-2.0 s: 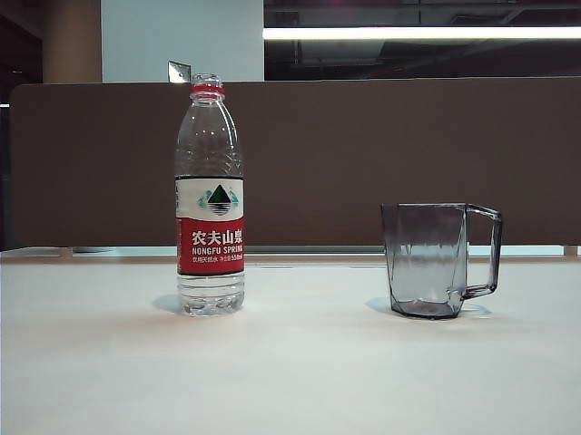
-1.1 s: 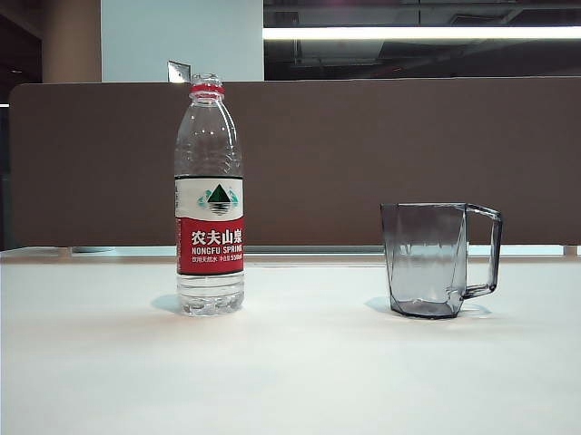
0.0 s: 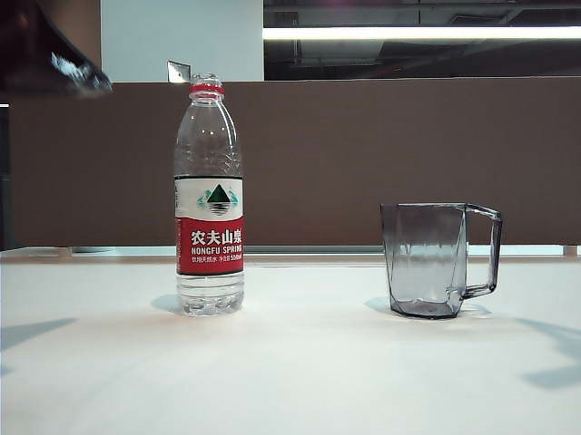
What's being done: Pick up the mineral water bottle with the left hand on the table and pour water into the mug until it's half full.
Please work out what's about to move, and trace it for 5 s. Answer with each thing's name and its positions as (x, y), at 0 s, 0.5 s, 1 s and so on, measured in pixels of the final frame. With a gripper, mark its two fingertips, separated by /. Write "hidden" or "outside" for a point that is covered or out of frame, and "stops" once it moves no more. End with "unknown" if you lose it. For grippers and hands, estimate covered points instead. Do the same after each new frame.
clear water bottle with red label: (210, 198) (210, 198) (210, 198) (210, 198) (210, 198) (210, 198) (210, 198) (209, 198) (207, 198) (211, 194) (254, 165)
robot's left gripper: (101, 82)/(103, 81) (122, 112)/(138, 105) (121, 164)/(184, 141) (143, 180)/(205, 161) (175, 191)/(234, 176) (188, 214)/(247, 203) (189, 209)/(248, 197) (194, 213)/(252, 202) (203, 211)/(242, 204) (210, 210)/(234, 206) (252, 185)/(275, 184)

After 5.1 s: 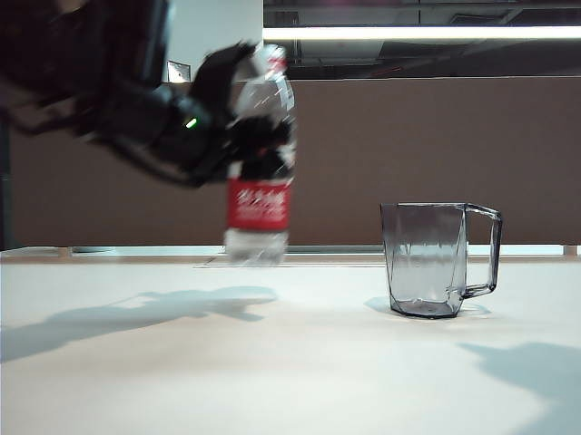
clear water bottle with red label: (262, 159) (311, 161) (339, 177) (343, 190) (345, 194) (342, 188) (341, 194) (341, 197) (340, 192) stops
robot's left gripper: (266, 169)/(290, 168) (325, 174)/(346, 180) (337, 182)/(354, 195) (343, 193)/(354, 213) (346, 195)/(354, 217) (343, 186)/(349, 210) (344, 187)/(348, 213) (346, 186)/(348, 212) (345, 185)/(345, 212) stops

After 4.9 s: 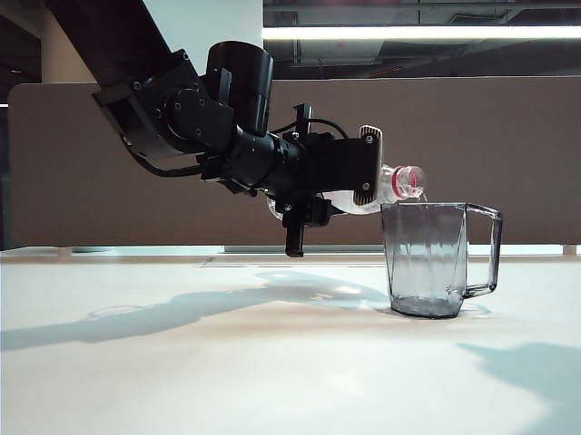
clear water bottle with red label: (340, 189) (341, 186) (341, 185) (341, 181) (340, 180) (338, 180) (337, 180) (337, 179) (337, 179) (337, 176) (322, 144)
robot's left gripper: (346, 182)/(344, 209) (346, 178)/(345, 205) (347, 177)/(345, 204) (346, 173)/(345, 201) (343, 173)/(341, 200) (343, 173)/(341, 200) (343, 172)/(340, 199) (343, 171)/(341, 198) (343, 171)/(341, 198) (341, 170)/(344, 196) (324, 143)/(338, 160)

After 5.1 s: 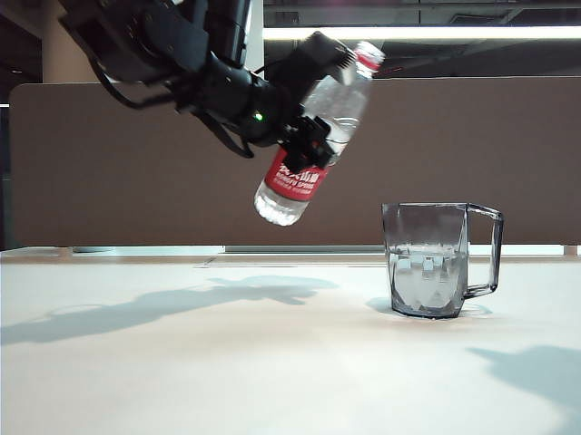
clear water bottle with red label: (318, 135) (236, 158) (183, 171) (162, 186) (164, 191) (164, 195) stops
robot's left gripper: (311, 147)/(327, 160) (241, 162)/(262, 166) (183, 182)/(208, 177) (169, 209)/(195, 206) (171, 196)/(197, 194) (154, 208)/(215, 203) (135, 181)/(197, 170) (78, 153)/(121, 141) (61, 158)/(64, 157) (54, 204)/(56, 203) (64, 188)/(66, 188)
robot's right gripper: outside outside outside outside outside outside outside outside outside (542, 40)/(542, 40) (544, 31)/(544, 31)

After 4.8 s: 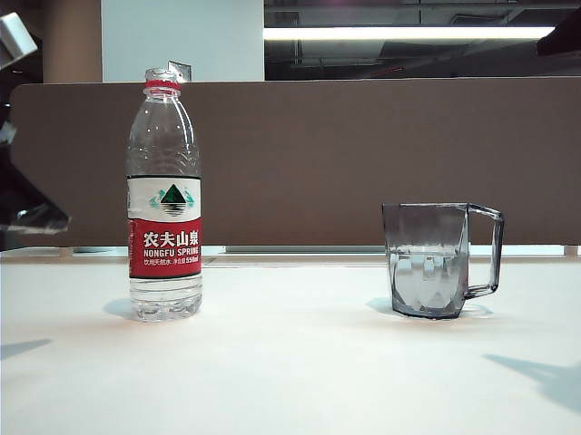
robot's left gripper: (56, 211)/(58, 211) (79, 86)/(82, 85) outside/(1, 43) outside outside outside stops
robot's right gripper: (544, 31)/(544, 31) (544, 31)/(544, 31) (544, 31)/(544, 31) (544, 31)/(544, 32) (544, 31)/(544, 31) (544, 32)/(544, 32) (544, 32)/(544, 32) (544, 32)/(544, 32) outside outside outside

